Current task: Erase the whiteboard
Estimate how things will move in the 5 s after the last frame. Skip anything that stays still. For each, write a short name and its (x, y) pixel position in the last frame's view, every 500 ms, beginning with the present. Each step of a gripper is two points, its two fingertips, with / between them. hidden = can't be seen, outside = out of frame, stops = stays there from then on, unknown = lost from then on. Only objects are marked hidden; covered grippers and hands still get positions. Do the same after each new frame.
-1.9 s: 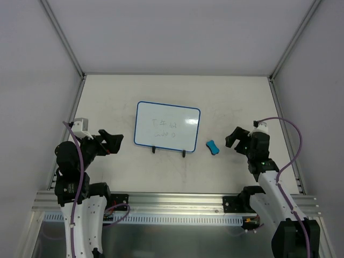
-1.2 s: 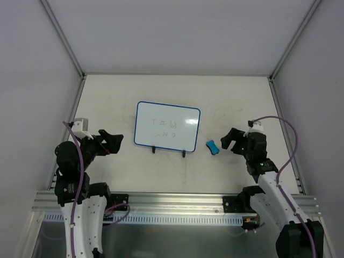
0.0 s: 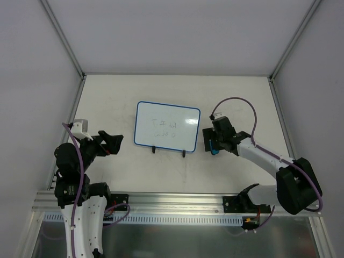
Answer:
blue eraser: (213, 147) (213, 147) (212, 147) (213, 146) (213, 146) (214, 146) (214, 146) (218, 137) (218, 134) (215, 136) (214, 136)
robot's left gripper: (105, 136)/(122, 135) (105, 136)/(122, 135) (105, 136)/(122, 135) (105, 136)/(122, 136) (105, 136)/(122, 136) (105, 136)/(122, 136) (105, 136)/(122, 136) (109, 134)/(124, 132) (123, 113)/(132, 107) (128, 108)/(135, 104) (138, 110)/(144, 109)
robot's right gripper: (206, 146)/(220, 144) (205, 147)/(217, 145) (210, 147)/(215, 147) (209, 144)/(218, 146) (210, 146)/(219, 146) (211, 145)/(218, 145) (214, 145)/(215, 145) (217, 135)/(218, 135) (220, 132)/(221, 132) (215, 134)/(216, 134) (214, 135)/(214, 134)

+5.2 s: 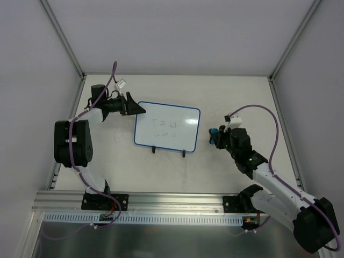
blue-framed whiteboard: (167, 126) (167, 126) (169, 128) (170, 128) (172, 129) stops
blue eraser: (213, 136) (211, 136) (199, 135) (178, 129) hidden hidden hidden hidden hidden hidden hidden
robot's left gripper: (141, 111)/(145, 110) (142, 111)/(144, 111) (144, 113)/(144, 113) (145, 114)/(145, 114) (147, 116)/(147, 116) stops
robot's right gripper: (213, 135)/(214, 135) (213, 135)/(213, 135) (205, 138)/(205, 137) (179, 128)/(180, 128) (175, 130)/(176, 130) (165, 126)/(165, 125) (160, 126)/(161, 125) (178, 124)/(179, 123) (188, 124)/(189, 124) (174, 127)/(175, 127) (154, 130)/(154, 130)

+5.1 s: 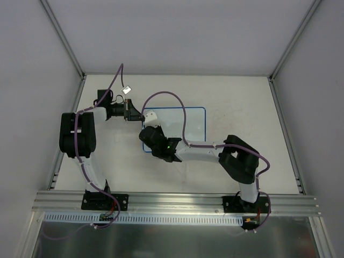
robot's right gripper: (153, 130)/(154, 130) (166, 136)/(167, 135) (190, 134)/(191, 134) (192, 134)/(193, 134) (167, 139)/(168, 139) (156, 139)/(156, 139) (161, 137)/(162, 137) (216, 139)/(217, 139) (227, 149)/(228, 149) (218, 149)/(234, 151) (217, 148)/(235, 151)

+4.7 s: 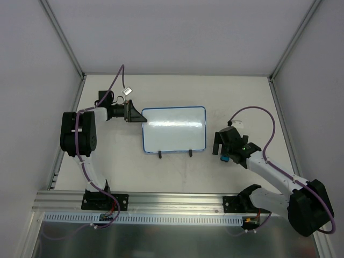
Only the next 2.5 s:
robot's left gripper: (147, 119)/(148, 120) (146, 121)/(146, 121) (132, 116)/(135, 115) (105, 119)/(119, 116) (109, 129)/(122, 125) (108, 130)/(123, 129)

